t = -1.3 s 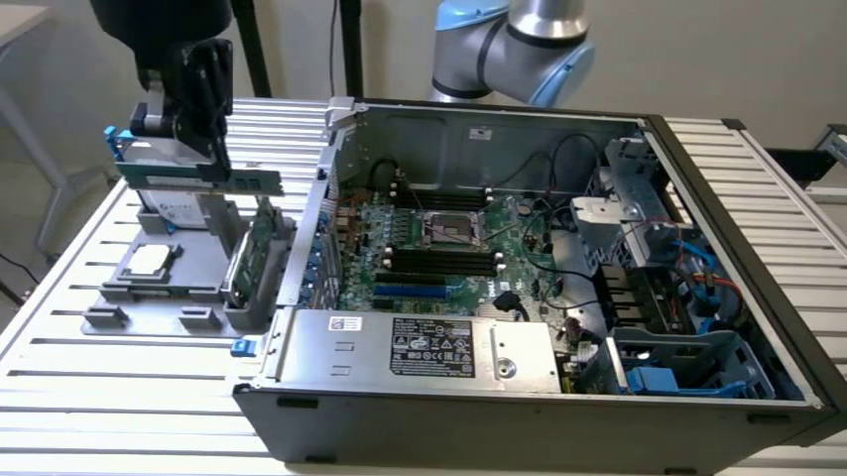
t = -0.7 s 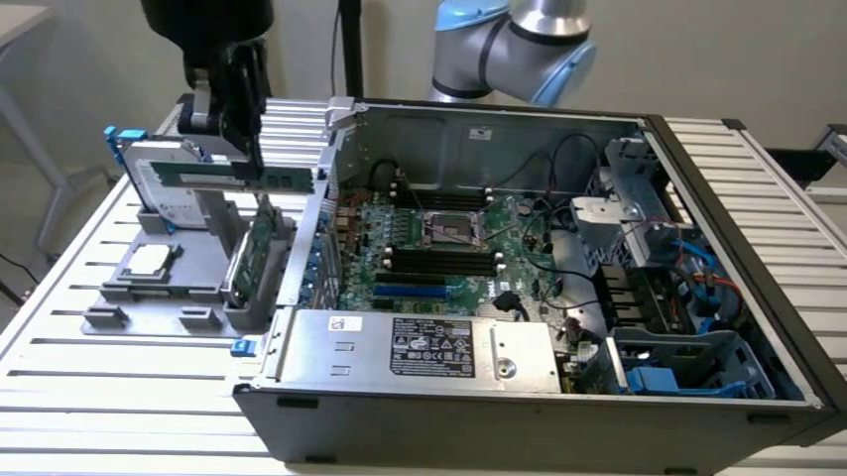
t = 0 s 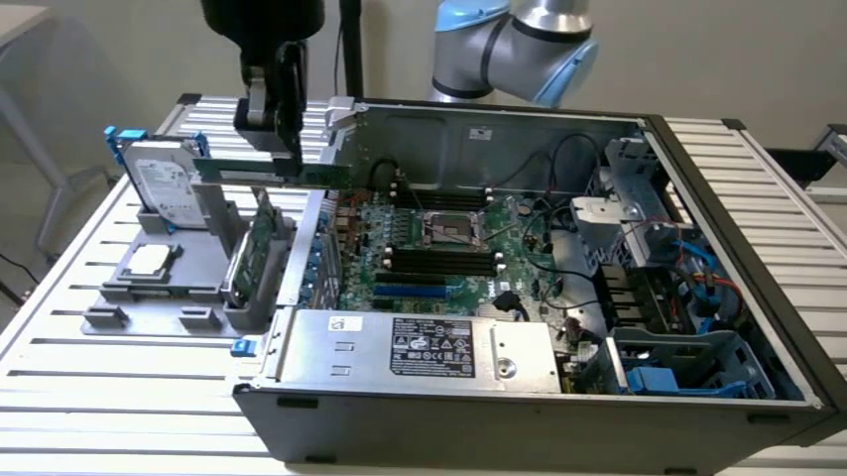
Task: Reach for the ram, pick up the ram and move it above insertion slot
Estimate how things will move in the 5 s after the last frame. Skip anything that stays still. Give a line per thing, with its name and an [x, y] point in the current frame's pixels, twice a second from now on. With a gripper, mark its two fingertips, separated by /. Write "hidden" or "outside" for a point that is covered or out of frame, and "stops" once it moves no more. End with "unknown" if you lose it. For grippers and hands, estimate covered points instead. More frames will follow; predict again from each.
green RAM stick: [274, 173] [300, 171] [325, 168] [346, 166] [371, 166] [393, 167] [412, 168] [422, 165] [431, 161] [439, 158] [446, 155]
gripper: [299, 172]/[299, 174] [326, 170]/[326, 172] [349, 168]/[349, 169] [369, 165]/[369, 167] [392, 165]/[392, 167] [415, 167]/[415, 169] [436, 168]/[437, 170] [449, 165]/[449, 167] [457, 161]/[457, 163] [462, 158]/[462, 159] [466, 154]/[466, 155]

